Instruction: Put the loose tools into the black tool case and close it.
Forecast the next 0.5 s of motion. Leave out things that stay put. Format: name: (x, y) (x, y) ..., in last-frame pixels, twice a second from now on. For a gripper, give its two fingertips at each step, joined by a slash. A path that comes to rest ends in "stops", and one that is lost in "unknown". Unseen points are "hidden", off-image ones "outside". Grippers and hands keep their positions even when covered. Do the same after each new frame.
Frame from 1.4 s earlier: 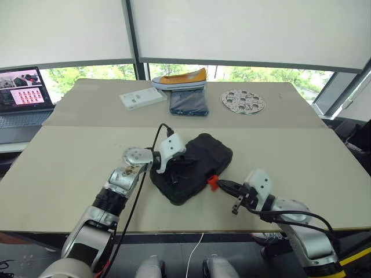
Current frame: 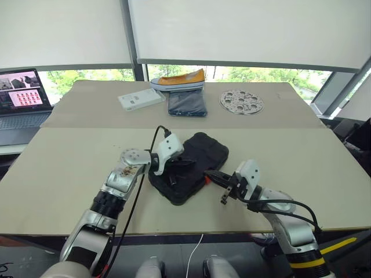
left gripper: (195, 161)/(194, 163) (160, 157)/(167, 172)
right gripper: (204, 171)/(205, 174) (238, 177)/(233, 185)

